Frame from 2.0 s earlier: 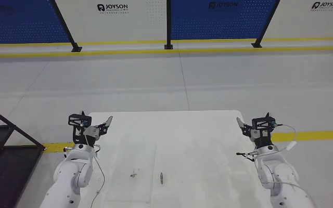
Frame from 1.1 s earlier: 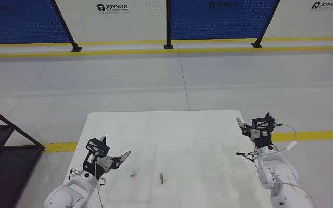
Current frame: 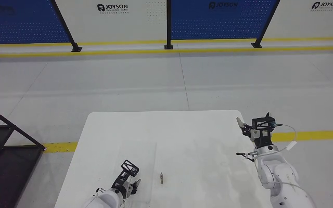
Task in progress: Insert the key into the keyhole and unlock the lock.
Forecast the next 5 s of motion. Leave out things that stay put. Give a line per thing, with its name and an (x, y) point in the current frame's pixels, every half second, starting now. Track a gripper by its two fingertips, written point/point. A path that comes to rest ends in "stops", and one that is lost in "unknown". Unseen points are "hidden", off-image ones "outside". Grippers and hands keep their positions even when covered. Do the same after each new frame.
brass padlock: (161, 178) (161, 178) (161, 178) (161, 178) (161, 178) (161, 178) (161, 178) (161, 178) hidden (166, 163) (172, 145)
robot's left gripper: (128, 172)/(141, 182) (130, 173)/(139, 179) (134, 173)/(134, 173) (133, 170)/(133, 170) (131, 154)/(132, 154) (126, 153)/(126, 153) stops
robot's right gripper: (235, 119)/(269, 115) (235, 119)/(269, 115) (235, 119)/(269, 115) (235, 119)/(269, 115) (235, 119)/(269, 115) (199, 150)/(226, 134) (162, 196)/(181, 168) (153, 193)/(173, 170) (156, 181)/(165, 171) (162, 162)/(162, 162) (167, 143)/(168, 142)

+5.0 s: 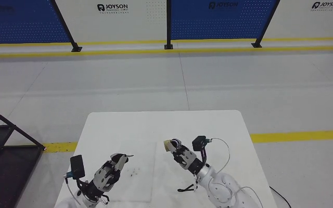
small silver key: (129, 156) (130, 158) (130, 158) (133, 158) (144, 159) (150, 158) (153, 157) (156, 155) (158, 154) stops
brass padlock: (172, 145) (172, 145) (173, 144) (174, 144) (170, 151) stops
robot's left gripper: (126, 155)/(126, 155) (127, 156)/(127, 157) (127, 156)/(127, 157) (125, 156)/(125, 156) (139, 159)/(139, 159) (145, 156)/(145, 157) (149, 155)/(149, 156) (151, 154)/(151, 154) (153, 152)/(153, 153) (154, 151)/(154, 154) (151, 148)/(150, 155)
robot's right gripper: (167, 143)/(168, 142) (168, 143)/(168, 142) (168, 143)/(168, 142) (171, 142)/(171, 142) (165, 150)/(165, 150) (165, 151)/(165, 150) (165, 151)/(165, 150) (165, 151)/(165, 150) (165, 151)/(165, 150) (164, 150)/(164, 149) (167, 149)/(167, 148)

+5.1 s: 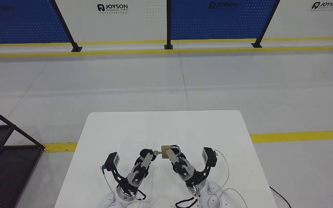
small silver key: (159, 153) (159, 153) (161, 154) (161, 155) (162, 156) (162, 157) (163, 156) (166, 152) (163, 160) (158, 172) (158, 180)
brass padlock: (170, 152) (170, 152) (168, 153) (168, 153) (169, 153) (169, 153) (171, 153) (175, 150) (169, 157) (161, 167) (160, 174)
robot's left gripper: (151, 149)/(151, 155) (153, 152)/(153, 155) (155, 153)/(155, 153) (157, 156)/(157, 157) (160, 157)/(160, 158) (161, 158)/(161, 159) (160, 158)/(160, 158) (139, 144)/(158, 168) (113, 146)/(135, 175) stops
robot's right gripper: (167, 149)/(167, 148) (166, 149)/(166, 149) (165, 151)/(165, 150) (164, 152)/(164, 151) (163, 152)/(163, 152) (164, 152)/(164, 152) (164, 152)/(164, 152) (169, 148)/(169, 147) (164, 153)/(164, 153) (156, 174)/(157, 174) (156, 175)/(156, 175)

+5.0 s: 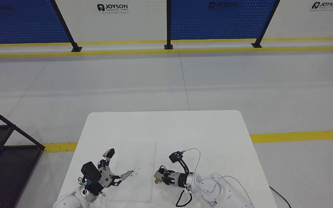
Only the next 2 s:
small silver key: (158, 180) (145, 181) (146, 180) stops
brass padlock: (160, 174) (147, 175) stops
robot's left gripper: (112, 148)/(133, 174) (103, 147)/(126, 169) stops
robot's right gripper: (156, 175)/(156, 175) (143, 176)/(143, 176) (132, 181)/(148, 171) (130, 187)/(149, 171) (136, 188)/(155, 167)

